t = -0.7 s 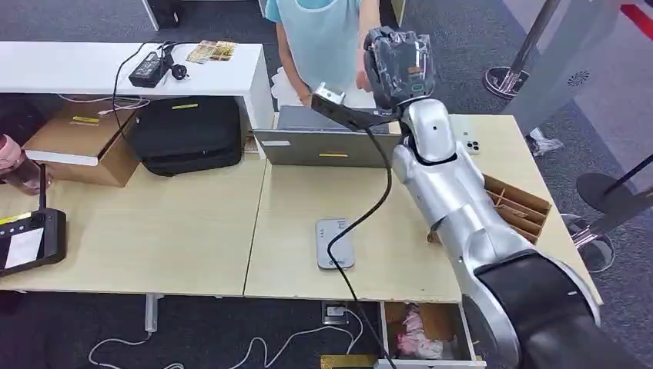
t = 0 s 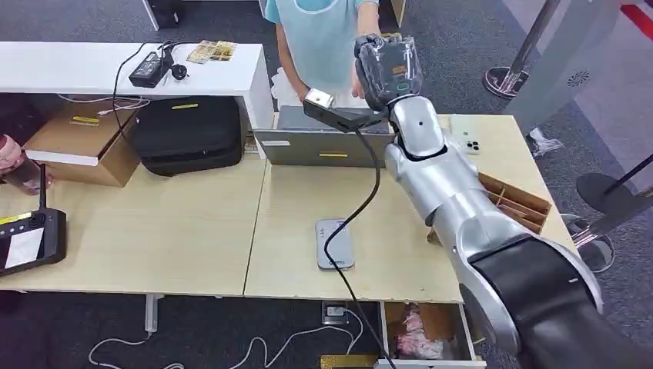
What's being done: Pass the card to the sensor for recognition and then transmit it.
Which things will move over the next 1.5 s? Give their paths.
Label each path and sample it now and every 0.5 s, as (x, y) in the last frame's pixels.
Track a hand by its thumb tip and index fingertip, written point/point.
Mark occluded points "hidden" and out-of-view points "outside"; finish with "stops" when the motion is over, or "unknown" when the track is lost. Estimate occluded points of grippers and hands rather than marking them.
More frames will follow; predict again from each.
small card: (386, 42) (376, 49) (339, 73) (343, 97)
five-fingered robot hand: (370, 51)/(364, 39) (350, 63)/(349, 18) (370, 76)/(375, 3) (431, 55)/(457, 0)
human hand on the left: (310, 96)/(311, 105) (313, 88)/(316, 97) (333, 70)/(339, 78) (341, 94)/(345, 101)
human hand on the right: (354, 93)/(362, 96) (349, 78)/(355, 84) (364, 68)/(363, 76) (438, 84)/(445, 95)

